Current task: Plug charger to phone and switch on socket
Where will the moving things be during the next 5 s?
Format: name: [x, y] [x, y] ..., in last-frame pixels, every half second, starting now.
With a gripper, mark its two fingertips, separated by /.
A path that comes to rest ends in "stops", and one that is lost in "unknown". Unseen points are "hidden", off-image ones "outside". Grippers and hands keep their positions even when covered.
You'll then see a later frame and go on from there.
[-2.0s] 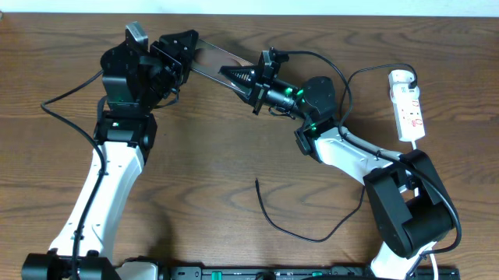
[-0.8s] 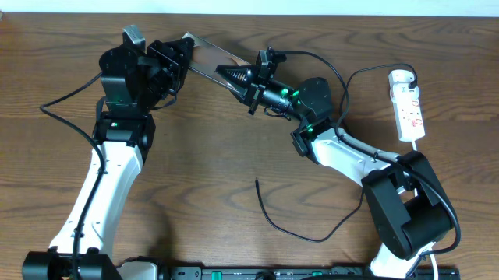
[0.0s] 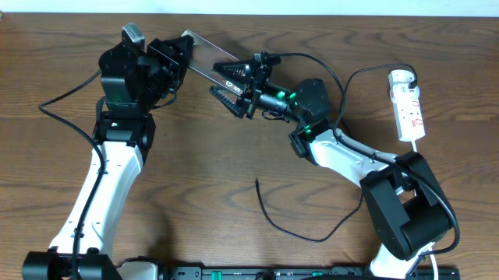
Galaxy smartphone: [212, 63] [165, 67] [143, 86] [140, 104] [139, 104] [127, 104] [127, 104] [127, 104] [127, 104] [127, 104] [139, 105]
black charger cable: [364, 185] [364, 185] [364, 185] [364, 185] [364, 185] [364, 185] [364, 185] [364, 185] [364, 185] [359, 167] [344, 159]
robot's left gripper: [190, 39]/[190, 38] [153, 39]/[153, 38] [114, 60]/[114, 59] [123, 69]/[123, 68] [121, 69]/[121, 68] [106, 70]/[106, 69] [106, 70]/[106, 69] [106, 70]/[106, 69] [106, 70]/[106, 69] [106, 70]/[106, 69] [127, 69]/[127, 68]
robot's right gripper: [215, 68]/[211, 89] [218, 66]/[214, 92] [221, 96]/[237, 119] [245, 138]/[280, 143] [231, 181]/[267, 177] [240, 186]/[273, 183] [245, 189]/[274, 186] [249, 193]/[266, 192] [257, 193]/[257, 193] [237, 139]/[237, 139] [226, 160]/[226, 160]

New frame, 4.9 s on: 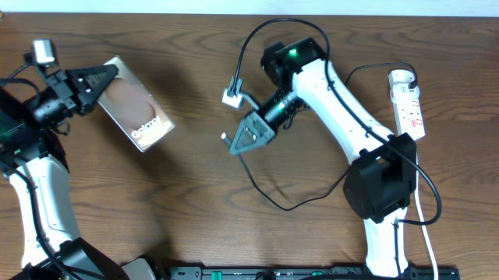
Galaxy smartphone: [134, 104] [159, 106] [167, 97] [165, 88] [166, 87] [168, 88] [171, 87] stops
black charger cable: [347, 159] [334, 159] [326, 155] [325, 151] [325, 147] stops
robot's left gripper: [118, 69]/[118, 69] [160, 70]/[160, 70] [156, 63]/[156, 63] [145, 45]/[145, 45] [150, 51]/[150, 50] [156, 51]/[156, 51] stops
robot's right gripper: [232, 153]/[232, 153] [209, 169]/[209, 169] [204, 160]/[204, 160] [202, 157]/[202, 157] [210, 145]/[210, 145] [208, 145]/[208, 145] [207, 145]/[207, 145] stops

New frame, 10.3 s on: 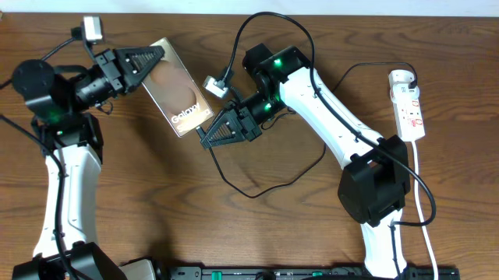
Galaxy smartphone: [175, 88] [180, 89] [183, 92] [178, 110] [168, 136] [151, 173] [161, 181] [173, 170] [176, 174] [178, 176] [180, 180]
black charger cable: [325, 146] [325, 146] [326, 147] [326, 151] [326, 156] [329, 165] [334, 168] [341, 171] stops
robot's left gripper: [163, 51]/[163, 50] [166, 49]/[166, 49] [174, 56]/[174, 56] [162, 58]/[162, 58] [152, 110]/[152, 109] [138, 149]/[139, 148] [146, 158]/[147, 157] [157, 150]/[157, 150] [161, 156]/[162, 155] [161, 157]/[162, 156] [164, 162]/[164, 161]
robot's right gripper: [204, 143]/[204, 143] [209, 137]/[209, 137] [213, 131]/[211, 128] [216, 135]/[210, 126] [226, 132]/[247, 123] [235, 127]/[263, 119] [235, 127]/[263, 119] [232, 130]/[261, 121] [229, 132]/[258, 122] stops

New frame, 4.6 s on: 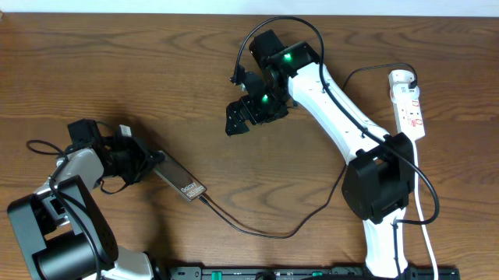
Galaxy smartphone: [178, 176] [181, 181] [183, 180] [188, 177] stops
robot's left gripper: [162, 157]/[162, 156] [165, 163]/[165, 162] [162, 166]/[167, 159] [162, 169]/[172, 152] [161, 171]/[173, 149] [152, 173]/[167, 149] [135, 146]/[158, 129] [138, 117]/[171, 105] [156, 103]/[193, 96] stops
robot's right gripper: [229, 132]/[257, 122] [229, 132]/[257, 122] [229, 132]/[257, 122] [229, 133]/[257, 122] [229, 133]/[258, 123] [237, 135]/[266, 126] [301, 87]/[333, 89] [446, 51]/[487, 67] [433, 85]/[465, 102] [410, 94]/[434, 107] [400, 87]/[426, 96]

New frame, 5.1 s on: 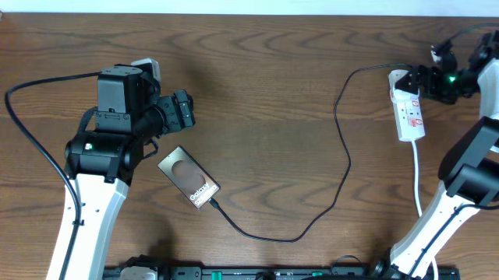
robot's left gripper: [155, 106]/[191, 99] [155, 107]/[191, 101] [155, 108]/[191, 101] [155, 110]/[191, 103] [154, 110]/[191, 103] [154, 110]/[191, 103] [154, 110]/[191, 103] [154, 110]/[191, 103] [154, 111]/[191, 104] [150, 118]/[187, 113] [137, 128]/[177, 132]
robot's right gripper: [396, 85]/[422, 93] [392, 87]/[420, 96] [395, 89]/[424, 97] [392, 88]/[420, 97] [385, 94]/[413, 102] [389, 91]/[420, 103] [422, 59]/[460, 76] stops

